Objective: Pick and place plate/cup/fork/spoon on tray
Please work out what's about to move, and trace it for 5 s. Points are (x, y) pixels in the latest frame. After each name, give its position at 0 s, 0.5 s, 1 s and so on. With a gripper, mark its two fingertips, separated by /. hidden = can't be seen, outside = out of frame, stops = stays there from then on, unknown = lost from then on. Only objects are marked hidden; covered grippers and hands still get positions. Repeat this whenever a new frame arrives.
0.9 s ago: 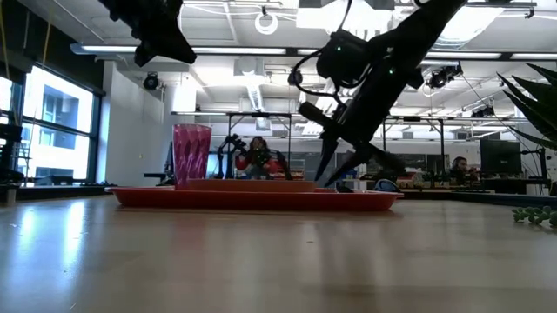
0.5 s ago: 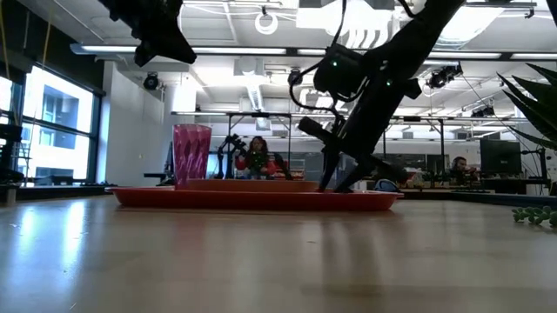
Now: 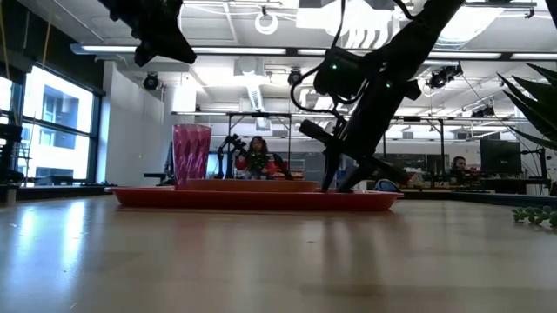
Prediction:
robot's left gripper: (194, 62)/(195, 61) (194, 62)/(195, 61) (195, 62)/(196, 60) (197, 32)/(198, 30) (176, 42)/(176, 40) (158, 63)/(158, 60) (149, 84)/(148, 82) stops
robot's right gripper: (320, 198)/(327, 202) (319, 197)/(326, 201) (302, 134)/(308, 139) (308, 54)/(310, 60) (304, 19)/(306, 26) (306, 4)/(308, 10) outside outside (421, 16)/(419, 23) (417, 63)/(415, 69) (419, 83)/(416, 89)

